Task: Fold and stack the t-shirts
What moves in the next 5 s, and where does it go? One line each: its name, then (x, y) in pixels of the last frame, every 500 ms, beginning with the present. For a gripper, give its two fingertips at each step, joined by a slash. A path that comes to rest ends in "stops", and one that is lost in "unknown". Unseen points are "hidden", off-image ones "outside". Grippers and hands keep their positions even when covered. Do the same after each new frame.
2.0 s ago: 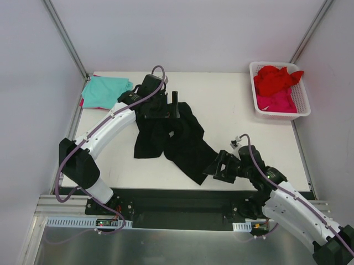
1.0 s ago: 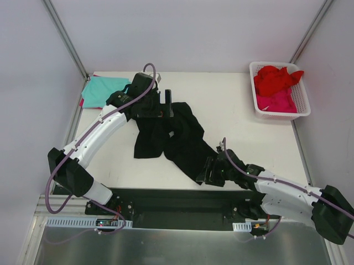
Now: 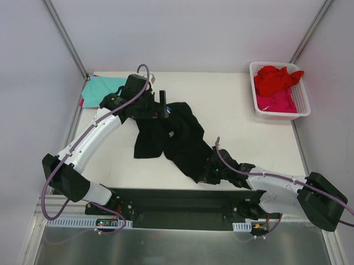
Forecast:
black t-shirt with daisy print: (174, 138) (174, 136) (178, 129) (196, 118) (230, 107) (233, 99) (221, 81) (220, 92) (220, 104) (220, 111) (219, 114)
robot's left gripper: (148, 115)/(168, 115) (148, 118)/(167, 118) (149, 119)/(168, 119) (148, 120)/(167, 120) (146, 122)/(166, 122) (147, 122)/(166, 122) (152, 125)/(170, 125) (170, 126)/(187, 128) (183, 130)/(199, 134) (190, 133)/(210, 136) (188, 128)/(189, 128)
robot's right gripper: (197, 180)/(198, 180) (207, 174)/(207, 174) (233, 127)/(233, 127) (244, 40)/(244, 40) outside outside outside (242, 13)/(242, 13) (245, 23)/(245, 23) (250, 34)/(250, 34) (255, 47)/(255, 47)

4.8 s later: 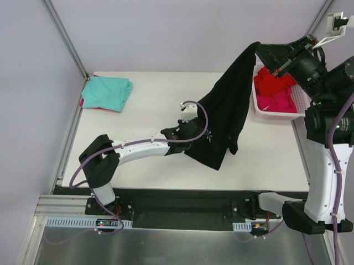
black t-shirt with daisy print: (222, 114) (211, 114) (200, 138) (196, 139) (197, 139) (193, 136) (197, 141) (200, 145) stops
robot's left gripper: (191, 130)/(193, 130) (169, 121)/(170, 121) (192, 152)/(193, 152) (156, 135)/(156, 135) (168, 133)/(169, 133) (176, 124)/(177, 124) (193, 140)/(193, 140) (189, 142)/(189, 142) (184, 134)/(184, 133) (175, 139)/(186, 136) (172, 117)/(188, 117)
robot's right gripper: (255, 44)/(255, 44) (250, 59)/(250, 59) (246, 75)/(246, 75) (246, 78)/(246, 78) (248, 88)/(248, 88) (249, 94)/(249, 94) (248, 98)/(248, 98) stops

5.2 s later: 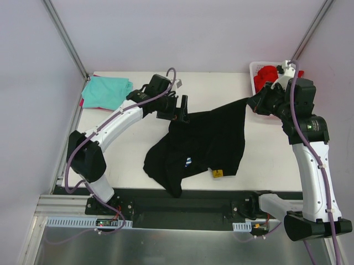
black t-shirt with daisy print: (200, 145) (200, 145) (200, 146) (200, 146) (200, 146) (200, 146) (198, 141) (188, 118) (184, 103) (193, 79) (190, 90)
robot's left gripper: (174, 119)/(190, 121) (181, 130)/(195, 133) (183, 133)/(196, 136) (189, 135)/(196, 137) (189, 140)/(195, 141) (192, 143)/(193, 143) (188, 129)/(188, 129) (113, 76)/(114, 76) (104, 66)/(104, 66) (106, 33)/(107, 33) (84, 23)/(84, 22)
robot's right gripper: (248, 100)/(248, 100) (248, 103)/(248, 103) (249, 104)/(249, 104) (249, 104)/(249, 104) (249, 104)/(249, 104) (249, 104)/(249, 104) (248, 102)/(248, 102) (268, 59)/(268, 59) (272, 29)/(272, 29) outside outside

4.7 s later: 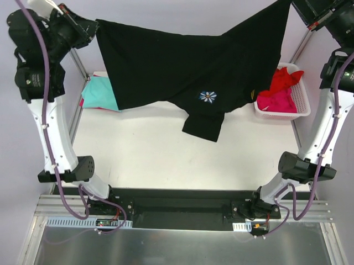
black t-shirt with daisy print: (194, 68) (186, 109) (178, 143) (174, 136) (183, 89) (192, 42) (196, 95) (195, 106) (192, 105) (189, 107) (186, 109)
robot's left gripper: (96, 21)/(97, 21) (76, 40)/(76, 40) (45, 64)/(46, 64) (70, 46)/(70, 46) (115, 23)/(116, 23) (105, 14)/(105, 14) (104, 45)/(104, 45) (77, 16)/(77, 16) (115, 18)/(115, 18) outside (117, 76)/(117, 76)
robot's right gripper: outside (297, 17)/(297, 17) (302, 63)/(302, 63) (289, 31)/(289, 31) outside outside (280, 25)/(280, 25) (301, 3)/(301, 3) outside outside (250, 79)/(250, 79)

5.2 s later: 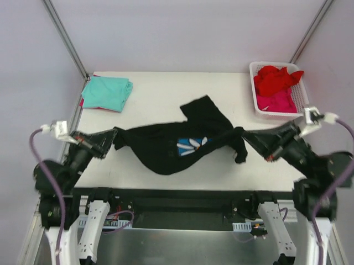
black t-shirt with daisy print: (184, 138) (185, 149) (184, 151) (185, 85) (183, 62) (185, 91) (188, 115) (189, 127) (185, 136) (181, 116) (183, 89)
robot's left gripper: (115, 127)/(116, 127) (109, 149)/(109, 149) (131, 89)/(131, 88) (135, 25)/(135, 25) (119, 31)/(120, 31) (145, 134)/(145, 134) (138, 148)/(139, 148) (123, 152)/(123, 152) (109, 150)/(109, 150) (129, 93)/(130, 93) outside
robot's right gripper: (241, 130)/(241, 130) (247, 172)/(247, 172) (242, 100)/(242, 100) (250, 24)/(250, 24) (257, 36)/(257, 36) (213, 144)/(213, 144) (224, 167)/(224, 167) (240, 179)/(240, 179) (246, 174)/(246, 174) (241, 111)/(241, 111) outside

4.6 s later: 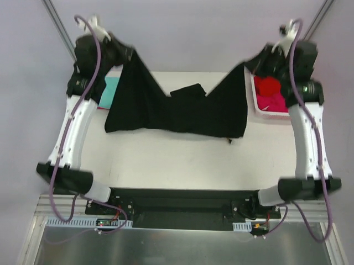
black t-shirt with daisy print: (180, 108) (184, 82) (179, 116) (172, 168) (188, 92) (192, 48) (188, 88) (188, 133) (190, 142) stops
robot's left gripper: (130, 49)/(131, 49) outside (41, 61)/(41, 61) (17, 25)/(17, 26) (120, 12)/(120, 12) outside (134, 114)/(134, 114) (135, 163)/(144, 155) (129, 149)/(143, 141) (141, 135)/(156, 127) (136, 102)/(153, 96)
robot's right gripper: (244, 62)/(244, 62) outside (312, 59)/(312, 59) (334, 64)/(334, 64) outside outside (224, 122)/(224, 122) (223, 171)/(235, 175) (222, 162)/(236, 164) (206, 136)/(221, 138) (204, 116)/(219, 118)

